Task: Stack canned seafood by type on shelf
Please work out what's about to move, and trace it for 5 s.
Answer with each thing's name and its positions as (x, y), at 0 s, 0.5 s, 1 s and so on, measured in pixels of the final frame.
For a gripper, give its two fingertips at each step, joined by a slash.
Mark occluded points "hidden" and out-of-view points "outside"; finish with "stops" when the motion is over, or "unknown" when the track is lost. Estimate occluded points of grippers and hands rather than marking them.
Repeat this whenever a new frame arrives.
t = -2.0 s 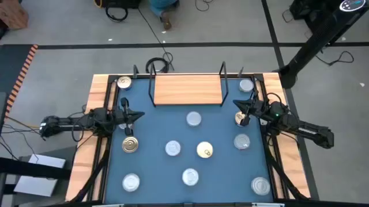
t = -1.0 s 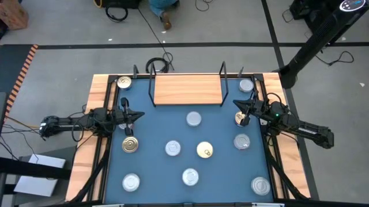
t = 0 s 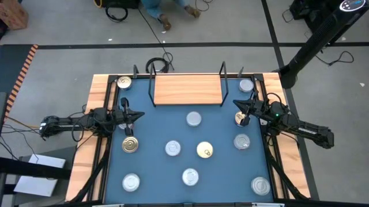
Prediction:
robot's left gripper: (145, 114)/(145, 114) (145, 114)/(145, 114) (142, 114)/(142, 114) (142, 116)/(142, 116) (144, 116)/(144, 116) (148, 121)/(148, 121) (150, 115)/(150, 116) (151, 119)/(151, 119) (153, 121)/(153, 122) (155, 126)/(155, 126) (159, 127)/(159, 127)

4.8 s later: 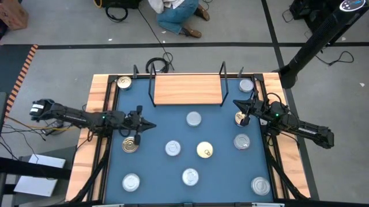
robot's left gripper: (156, 126)/(156, 127) (162, 130)/(162, 130) (163, 134)/(163, 135) (169, 133)/(169, 134) (183, 133)/(183, 134) (189, 137)/(189, 137) (188, 138)/(188, 138) (191, 134)/(191, 135) (199, 138)/(200, 141) stops

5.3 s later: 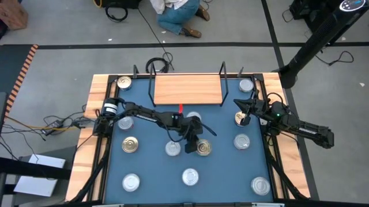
gold pull-tab seafood can: (203, 148) (192, 146) (189, 147) (189, 147) (189, 147) (189, 147) (189, 147) (189, 147) (189, 145) (202, 114) (208, 93)
robot's left gripper: (198, 140)/(198, 142) (196, 140)/(196, 140) (195, 131)/(195, 131) (189, 135)/(189, 138) (189, 138)/(189, 149) (189, 136)/(189, 149) (189, 137)/(189, 150) (189, 139)/(188, 151) (190, 140)/(189, 147) (201, 109)/(202, 117) (206, 89)/(208, 96)

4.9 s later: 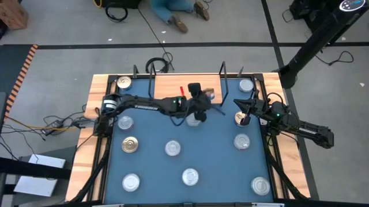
gold pull-tab seafood can: (208, 95) (212, 86) (210, 83) (210, 82) (210, 82) (211, 83) (210, 82) (210, 83) (210, 82) (210, 81) (209, 79)
robot's left gripper: (205, 91)/(207, 98) (211, 82)/(212, 89) (208, 78)/(209, 85) (209, 77)/(210, 84) (209, 79)/(210, 86) (211, 79)/(212, 89) (211, 86)/(211, 94) (212, 93)/(212, 93) (211, 90)/(211, 91) (210, 88)/(210, 88) (210, 85)/(210, 85)

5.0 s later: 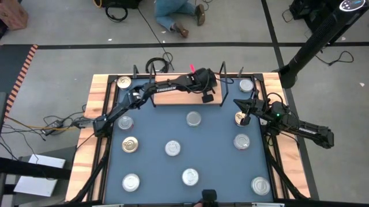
robot's left gripper: (210, 85)/(210, 85) (213, 84)/(213, 84) (222, 89)/(222, 89) (229, 94)/(229, 94) (229, 90)/(229, 90) (205, 88)/(205, 88) (185, 97)/(185, 97) (176, 103)/(176, 103) (170, 100)/(170, 100) (168, 97)/(168, 97) (171, 104)/(171, 104)
robot's right gripper: (233, 101)/(233, 100) (233, 101)/(233, 100) (233, 101)/(233, 100) (233, 101)/(233, 100) (233, 101)/(233, 100) (233, 101)/(234, 100) (233, 101)/(234, 100) (230, 102)/(230, 102) (227, 98)/(227, 98) (225, 98)/(225, 98) (223, 100)/(223, 99)

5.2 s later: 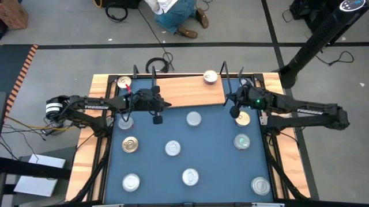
robot's left gripper: (171, 106)/(171, 106) (166, 94)/(166, 94) (162, 93)/(162, 93) (164, 109)/(164, 109) stops
robot's right gripper: (226, 95)/(226, 95) (227, 95)/(227, 95) (225, 98)/(225, 98) (226, 102)/(226, 102) (225, 103)/(225, 102) (232, 105)/(232, 105) (244, 103)/(244, 103) (246, 88)/(247, 88) (246, 87)/(246, 87) (245, 88)/(245, 88) (247, 93)/(247, 93)

